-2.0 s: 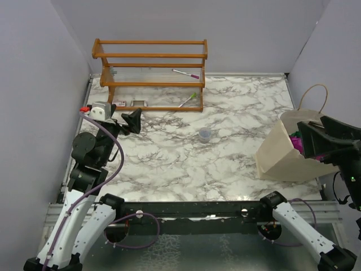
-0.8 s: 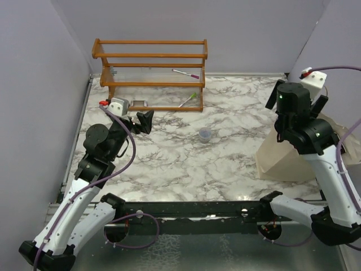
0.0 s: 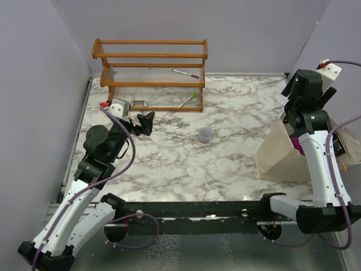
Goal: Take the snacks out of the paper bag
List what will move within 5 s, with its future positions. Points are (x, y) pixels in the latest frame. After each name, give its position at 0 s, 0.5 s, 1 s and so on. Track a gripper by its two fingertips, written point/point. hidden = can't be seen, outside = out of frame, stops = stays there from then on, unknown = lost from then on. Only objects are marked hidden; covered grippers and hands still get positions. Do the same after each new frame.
paper bag: (302, 147) (302, 147) (284, 146) (267, 145) (250, 147) (241, 148) (233, 150) stops
purple snack pouch: (307, 148) (307, 148) (288, 145) (268, 142) (249, 144) (241, 146) (232, 148) stops
green crisp packet: hidden (298, 137) (276, 138) (254, 139) (234, 142) (226, 142) (218, 142) stops
dark brown snack packet: (334, 143) (334, 143) hidden hidden hidden hidden (219, 132) stops
robot's left gripper: (132, 104)/(154, 111) (134, 105)/(155, 112) (134, 105)/(155, 112) (134, 105)/(155, 112) (129, 109)/(151, 113) (138, 114)/(156, 115) (171, 119)/(180, 123) (193, 127)/(195, 133) (203, 131)/(204, 135) (208, 125)/(208, 125) (207, 116)/(208, 117)
robot's right gripper: (296, 88)/(315, 99) (299, 89)/(301, 89) (252, 104)/(252, 104) (225, 132)/(225, 131) (177, 149)/(178, 148) (187, 145)/(200, 134) (224, 151)/(239, 139) (237, 147)/(253, 138) (237, 146)/(253, 137) (240, 145)/(256, 137) (242, 143)/(259, 136)

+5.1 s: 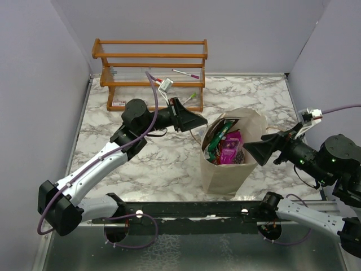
paper bag: (231, 149) (231, 149) (219, 148) (184, 140) (166, 134) (177, 137) (177, 136) (171, 133) (168, 136) (166, 141) (166, 144)
purple snack pouch: (230, 148) (230, 147) (225, 146) (189, 138) (168, 134) (181, 138) (186, 137) (182, 140) (181, 142) (181, 146) (182, 150)
green crisp packet: (218, 141) (218, 139) (215, 134) (179, 126) (161, 121) (171, 123) (176, 121) (172, 120) (172, 120) (172, 122) (175, 124)
red Doritos bag: (223, 146) (223, 146) (220, 141) (184, 134) (165, 129) (175, 132) (180, 130) (176, 131) (176, 132) (175, 135) (177, 137)
dark brown snack packet: (218, 130) (217, 130) (217, 127) (183, 118) (166, 112) (175, 116) (178, 116) (175, 114) (174, 115) (173, 118) (176, 120)
robot's left gripper: (206, 119)/(207, 120) (205, 118)/(205, 118) (184, 104)/(184, 104) (154, 91)/(154, 91) (145, 86)/(145, 86) (157, 84)/(157, 84) (158, 78)/(158, 78) (157, 74)/(157, 74) (155, 77)/(155, 77) (161, 88)/(161, 88) (162, 95)/(162, 95)
robot's right gripper: (244, 143)/(261, 136) (246, 142)/(262, 135) (244, 144)/(260, 136) (239, 146)/(255, 138) (227, 149)/(244, 141) (209, 142)/(227, 134) (205, 131)/(227, 124) (203, 136)/(215, 135) (194, 139)/(198, 138) (204, 135)/(216, 129) (185, 145)/(191, 128)

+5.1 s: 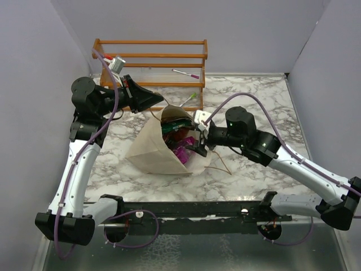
purple snack pouch: (183, 151) (183, 153) (183, 154) (182, 154) (180, 154) (174, 152) (172, 147) (175, 140) (176, 132) (174, 122) (181, 109)
green crisp packet: (175, 125) (177, 126) (177, 126) (176, 126) (175, 125) (170, 125) (165, 125) (169, 129) (170, 134) stops
red Doritos bag: (177, 137) (178, 138) (178, 138) (177, 138) (176, 139) (171, 138) (170, 137) (176, 141) (182, 146) (182, 144) (183, 142)
robot's left gripper: (162, 96)/(162, 96) (162, 100)/(162, 100) (161, 100)/(161, 100) (160, 99)/(160, 99) (160, 98)/(160, 98) (159, 105)/(159, 105) (158, 108)/(158, 108) (157, 109)/(157, 109) (157, 108)/(157, 108) (158, 107)/(158, 107) (155, 102)/(155, 102)
robot's right gripper: (185, 147)/(189, 130) (184, 143)/(184, 129) (191, 160)/(187, 139) (189, 169)/(180, 146) (179, 159)/(176, 149) (177, 154)/(176, 150) (179, 149)/(178, 145) (187, 141)/(188, 137) (185, 135)/(186, 131) (182, 116)/(183, 113) (186, 104)/(187, 102)

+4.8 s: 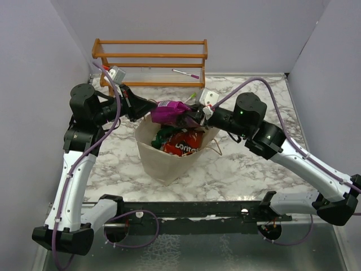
paper bag: (172, 143) (173, 142) (171, 140) (169, 135) (162, 132) (174, 137) (175, 138) (175, 138) (177, 139) (177, 143) (177, 143)
purple snack pouch: (174, 115) (191, 100) (229, 84) (240, 96) (254, 112) (269, 117) (259, 119) stops
green crisp packet: (169, 133) (171, 130) (167, 126) (164, 122) (159, 121) (167, 123) (166, 124) (168, 125) (169, 126) stops
red Doritos bag: (183, 143) (182, 142) (177, 141) (172, 138) (168, 134) (173, 139) (174, 140) (174, 141) stops
dark brown snack packet: (178, 121) (179, 120) (171, 118) (169, 114) (165, 111) (175, 116) (175, 116) (177, 117) (179, 118) stops
robot's left gripper: (156, 104)/(156, 104) (153, 98)/(153, 98) (143, 86)/(143, 86) (145, 78)/(145, 78) (159, 87)/(159, 87) (165, 89)/(165, 89) (174, 101)/(174, 101) (183, 107)/(183, 107) (186, 109)/(186, 109) stops
robot's right gripper: (183, 110)/(184, 107) (201, 96)/(203, 94) (239, 83)/(241, 82) (248, 98)/(250, 98) (259, 106)/(260, 106) (276, 109)/(277, 108) (245, 112)/(258, 111) (233, 103)/(249, 99) (212, 122)/(221, 103) (193, 141)/(192, 123) (186, 141)/(183, 129)

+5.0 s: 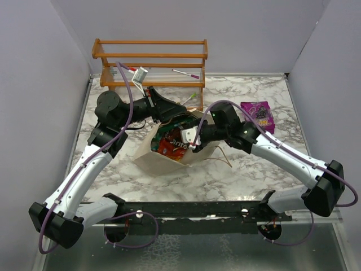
paper bag: (177, 143) (177, 143) (176, 143) (174, 134) (166, 129) (167, 136) (172, 144) (173, 144) (172, 143) stops
green crisp packet: (170, 128) (170, 128) (172, 129) hidden (165, 115) (167, 121) (179, 128) (180, 130) (180, 129) (179, 127) (178, 126)
red Doritos bag: (175, 143) (174, 144) (175, 146) (176, 132) (169, 126) (170, 135) (176, 144) (175, 145) (173, 144) stops
dark brown snack packet: (179, 120) (179, 120) (178, 120) (173, 109) (168, 106) hidden hidden hidden hidden hidden hidden
robot's left gripper: (186, 107)/(186, 107) (186, 107)/(186, 107) (185, 102)/(185, 102) (170, 82)/(170, 82) (161, 75)/(161, 75) (177, 105)/(177, 105) (176, 107)/(176, 107) stops
robot's right gripper: (186, 142)/(183, 129) (181, 133)/(179, 121) (176, 132)/(175, 125) (168, 122)/(168, 121) (161, 112)/(161, 111) (169, 122)/(170, 121) (176, 131)/(176, 130) (176, 139)/(177, 129) (171, 134)/(174, 122) (170, 132)/(171, 125) (169, 126)/(169, 125)

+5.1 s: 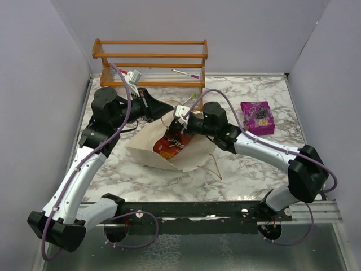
green crisp packet: (178, 125) (182, 128) (182, 131) (187, 135) (211, 146) (236, 132) (252, 124) (243, 139) (264, 143) (265, 147) (267, 150)
red Doritos bag: (172, 143) (182, 145) (182, 145) (181, 146) (178, 146) stops
robot's left gripper: (173, 106)/(173, 106) (166, 103)/(166, 103) (164, 102)/(164, 102) (162, 102)/(162, 102) (160, 102)/(160, 102) stops
robot's right gripper: (169, 127)/(169, 126) (172, 124)/(172, 123) (184, 129)/(185, 128) (194, 132)/(194, 131) (226, 118)/(227, 117) (287, 97)/(288, 97) (261, 110)/(262, 110) (261, 127)/(262, 127) (268, 132)/(269, 132) (292, 134)/(293, 135) (297, 145)/(297, 146)

